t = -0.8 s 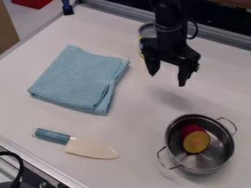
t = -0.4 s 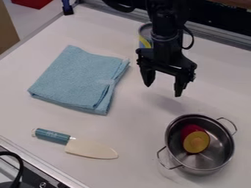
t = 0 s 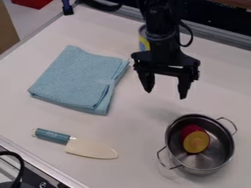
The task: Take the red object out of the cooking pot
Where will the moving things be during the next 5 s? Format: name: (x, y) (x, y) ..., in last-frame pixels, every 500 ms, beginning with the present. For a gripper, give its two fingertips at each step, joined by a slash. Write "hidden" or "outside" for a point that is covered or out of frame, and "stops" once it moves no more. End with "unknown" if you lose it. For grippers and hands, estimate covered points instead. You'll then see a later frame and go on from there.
red and yellow toy fruit half: (195, 139) (196, 139) (197, 139) (197, 139) (198, 138) (198, 137) (200, 116) (196, 84) (210, 77) (224, 85) (228, 88)
black robot gripper: (149, 93)/(183, 99) (158, 109)/(195, 113) (167, 125)/(207, 127) (177, 142)/(218, 142) (179, 146)/(221, 146) (179, 147)/(221, 147) (181, 129)/(221, 128) (179, 97)/(214, 95) (194, 90)/(226, 88) (209, 95)/(238, 94) (211, 96)/(244, 95)

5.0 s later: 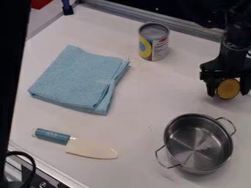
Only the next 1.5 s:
red and yellow toy fruit half: (228, 88) (224, 87) stops
black robot gripper: (211, 96)/(244, 95) (205, 93)/(238, 92) (188, 87)/(222, 86) (171, 80)/(206, 79)

